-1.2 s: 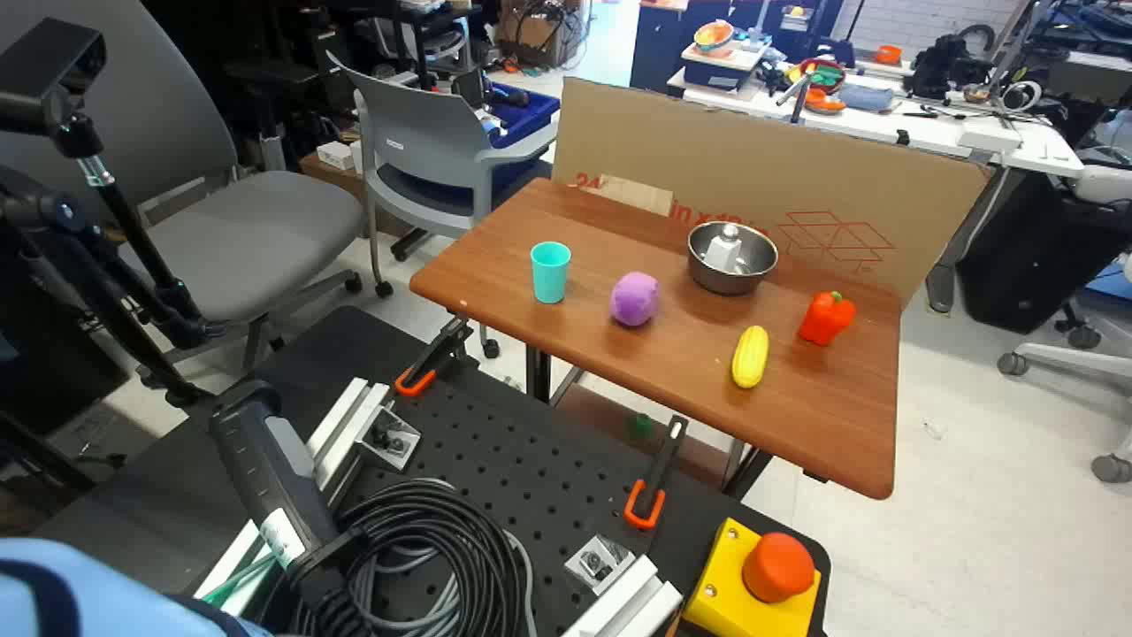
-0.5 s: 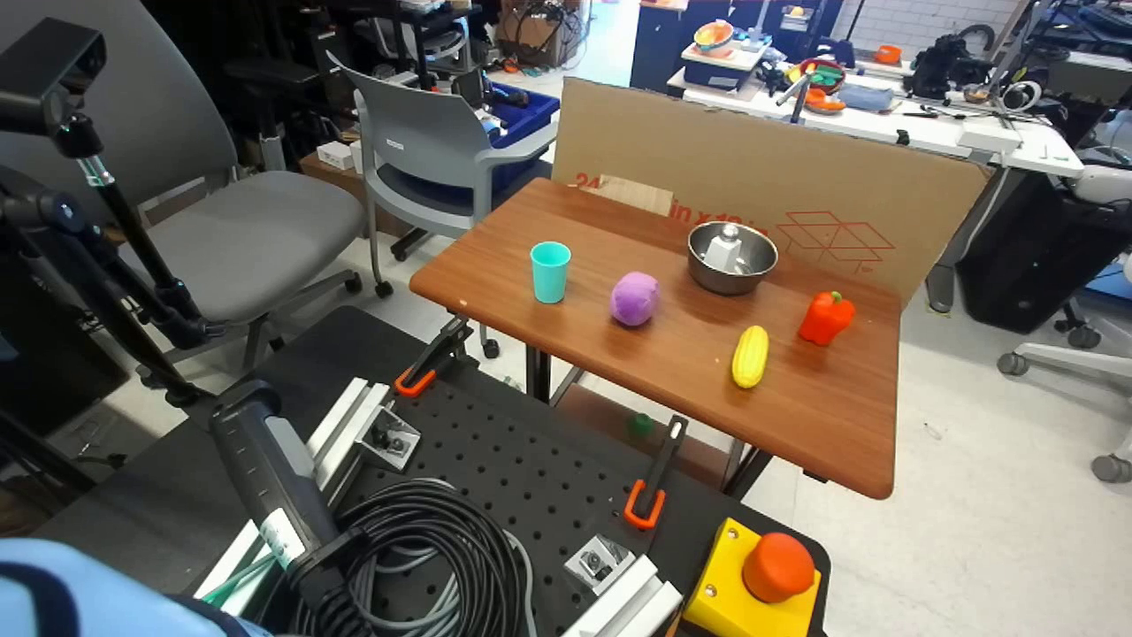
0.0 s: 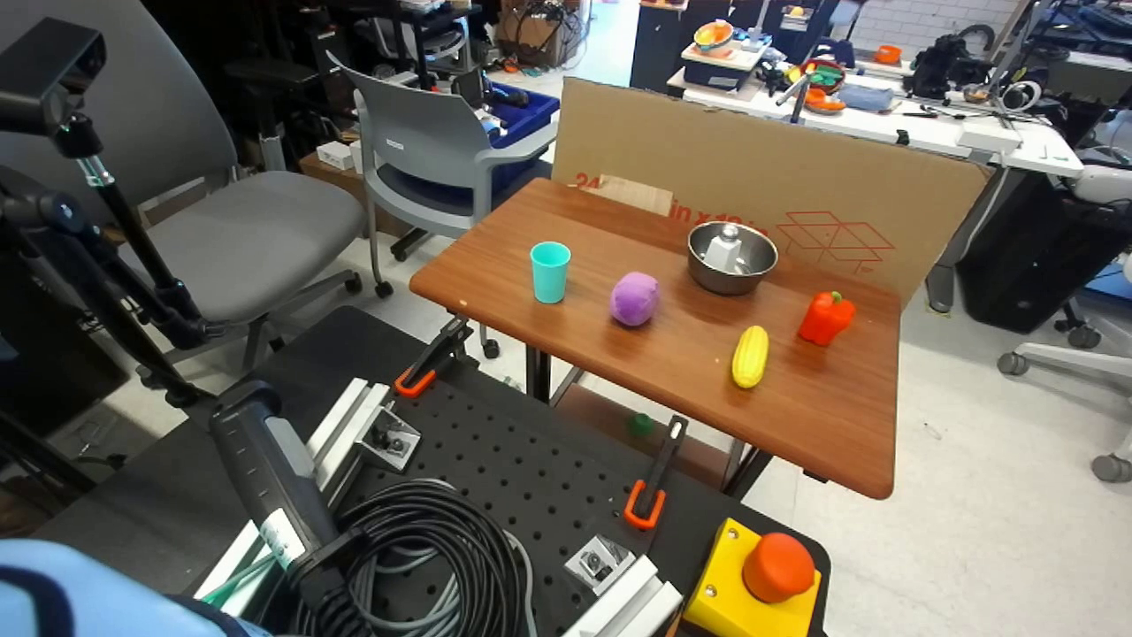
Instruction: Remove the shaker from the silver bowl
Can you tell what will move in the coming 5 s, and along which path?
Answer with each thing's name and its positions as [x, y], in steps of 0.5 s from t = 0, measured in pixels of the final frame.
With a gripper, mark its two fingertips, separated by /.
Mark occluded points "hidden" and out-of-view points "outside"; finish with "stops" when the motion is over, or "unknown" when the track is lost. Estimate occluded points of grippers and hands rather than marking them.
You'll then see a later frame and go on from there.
white salt shaker: [723, 250] [723, 250] [723, 250] [723, 250] [723, 250] [723, 250] [722, 250] [705, 218] [677, 165] [616, 175] [594, 222]
gripper: [795, 67]/[681, 13] [777, 167]/[697, 127] [795, 185]/[725, 153] [794, 214]/[728, 185] [780, 241]/[719, 213] [759, 245]/[701, 219] [739, 248]/[708, 233] [728, 233]/[710, 225] [691, 145]/[673, 139] [622, 155]/[608, 147] [602, 218]/[589, 209]

